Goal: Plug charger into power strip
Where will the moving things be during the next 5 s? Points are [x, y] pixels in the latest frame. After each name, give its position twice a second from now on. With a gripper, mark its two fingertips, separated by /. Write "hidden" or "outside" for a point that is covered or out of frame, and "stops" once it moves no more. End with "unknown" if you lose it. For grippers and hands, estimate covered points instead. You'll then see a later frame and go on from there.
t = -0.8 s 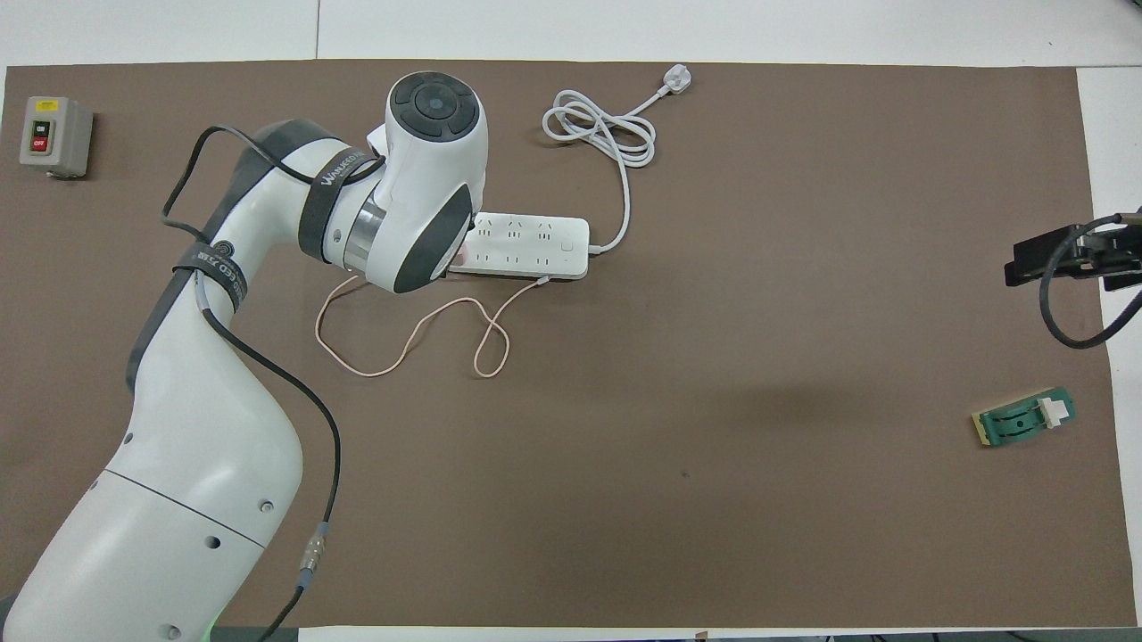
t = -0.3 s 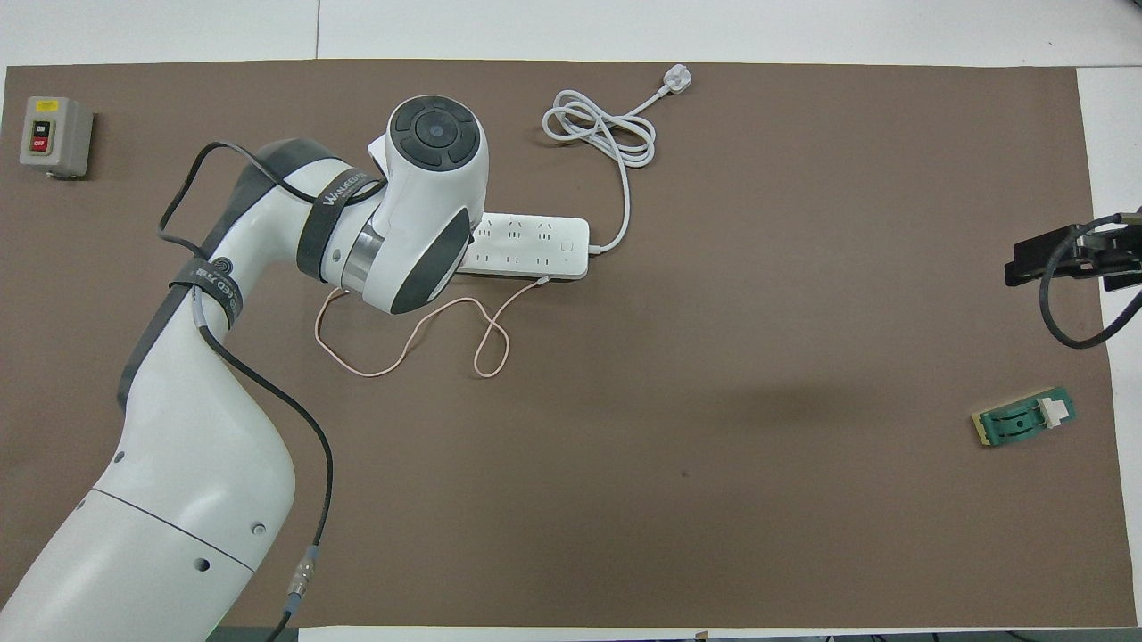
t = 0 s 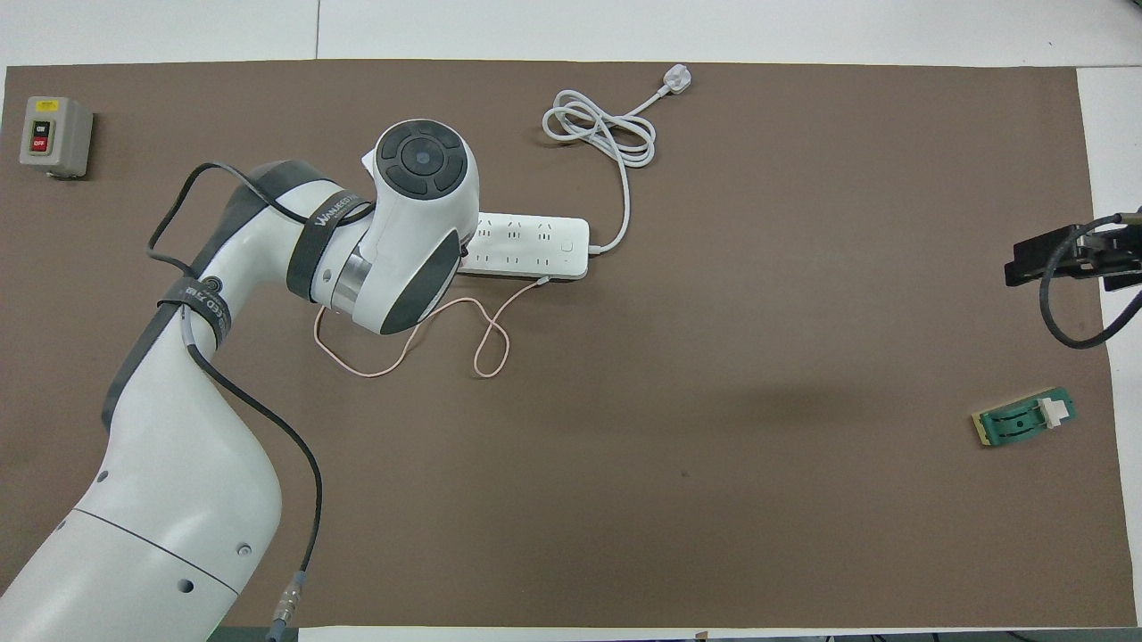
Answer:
robot's left gripper: [445, 239]/[441, 260] [445, 240]/[441, 262] [445, 240]/[440, 262] [445, 240]/[440, 262] [444, 240]/[440, 262] [444, 240]/[440, 262] [435, 240]/[424, 276] [398, 223]/[381, 276] [323, 169]/[302, 233] [188, 190]/[127, 240] [75, 203]/outside

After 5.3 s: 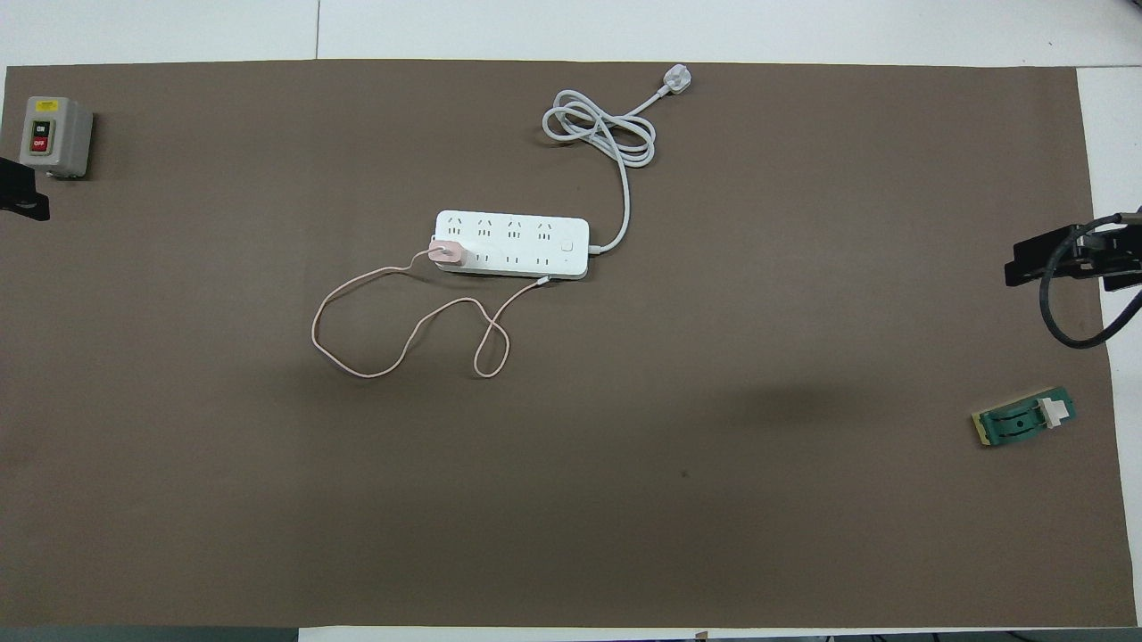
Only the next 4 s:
robot's left gripper: [34, 208]/outside [71, 256]/outside [65, 284]/outside [84, 293]/outside [83, 292]/outside [102, 291]/[1, 303] [112, 291]/[12, 303] [115, 293]/[15, 301] unknown

